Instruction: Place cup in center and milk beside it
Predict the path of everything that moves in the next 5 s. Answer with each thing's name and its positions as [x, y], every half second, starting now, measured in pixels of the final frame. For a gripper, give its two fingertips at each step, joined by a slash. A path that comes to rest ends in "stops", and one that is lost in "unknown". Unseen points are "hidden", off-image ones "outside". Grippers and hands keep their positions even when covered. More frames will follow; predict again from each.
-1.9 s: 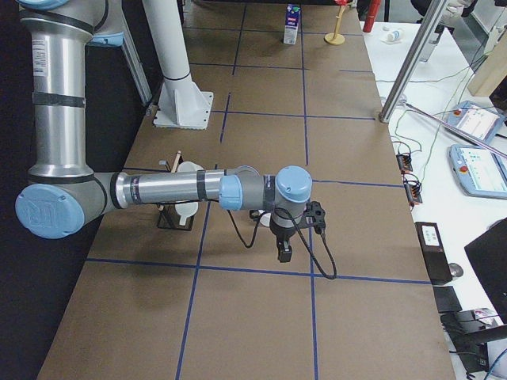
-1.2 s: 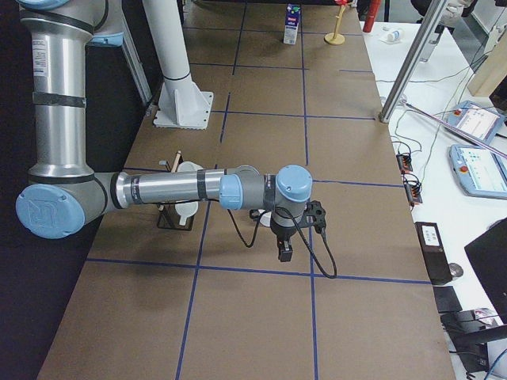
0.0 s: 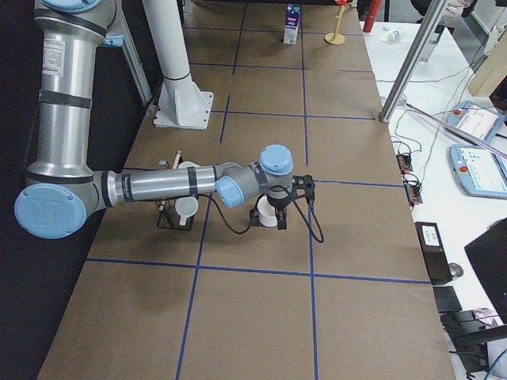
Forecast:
white cup with dark handle: [270, 213] [270, 213] [270, 213] [270, 213] [270, 212] [271, 211] [277, 190] [285, 161] [292, 134] [296, 115] [294, 114]
robot's right gripper: [280, 202]/[282, 225] [275, 201]/[277, 223] [270, 204]/[274, 225] [272, 208]/[275, 228] [272, 209]/[275, 228] [274, 217]/[274, 220] [274, 213]/[275, 214] [286, 177]/[286, 178] [291, 137]/[291, 138] [294, 121]/[294, 121] [292, 120]/[292, 121]

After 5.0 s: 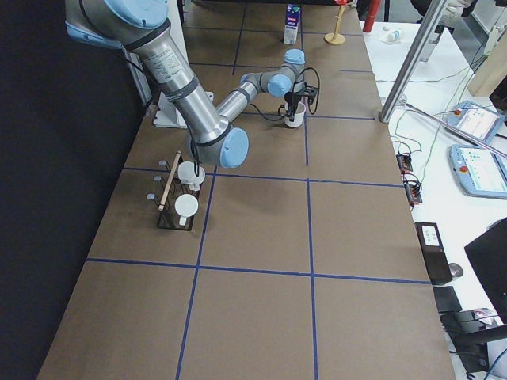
robot's left gripper: outside outside outside outside outside outside outside outside/[298, 2] [298, 0]/[295, 7] [297, 2]/[294, 8] [296, 4]/[293, 10]
robot's right gripper: [292, 120]/[292, 121] [292, 120]/[292, 121] [293, 115]/[291, 121] [296, 99]/[293, 112] [311, 111]/[313, 125] [316, 142]/[322, 159] [313, 160]/[321, 179] stops

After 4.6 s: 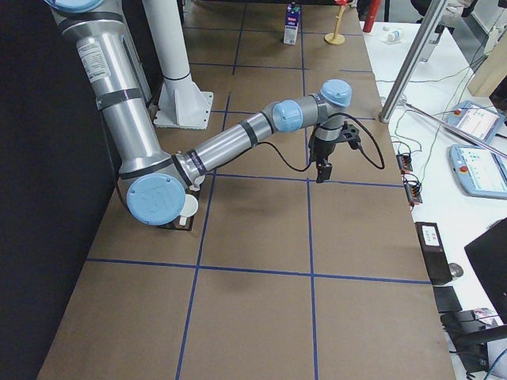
blue and white milk carton: [292, 25] [292, 25] [292, 25] [292, 25] [292, 25] [295, 24] [302, 24] [302, 42] [301, 65] [299, 85] [297, 88]
robot's left gripper: [297, 2]/[294, 8] [295, 4]/[293, 11] [294, 7]/[292, 14] [293, 11]/[290, 17] [292, 15]/[290, 18] [294, 15]/[293, 17] [301, 11]/[301, 14] [302, 31]/[303, 34] [301, 55]/[301, 58] [299, 72]/[299, 76] [295, 78]/[295, 83]

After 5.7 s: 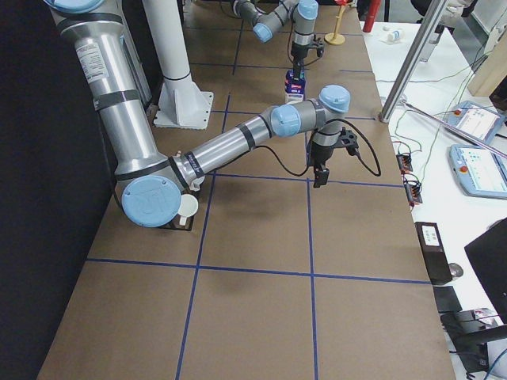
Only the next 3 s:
robot's left gripper: [295, 74]/[295, 83] [294, 59]/[294, 69] [301, 28]/[297, 37] [303, 2]/[299, 10] outside outside outside
robot's right gripper: [310, 166]/[316, 186] [310, 166]/[316, 186] [308, 171]/[315, 192] [302, 193]/[310, 216] [287, 218]/[292, 244] [281, 224]/[285, 250] [280, 224]/[284, 251]

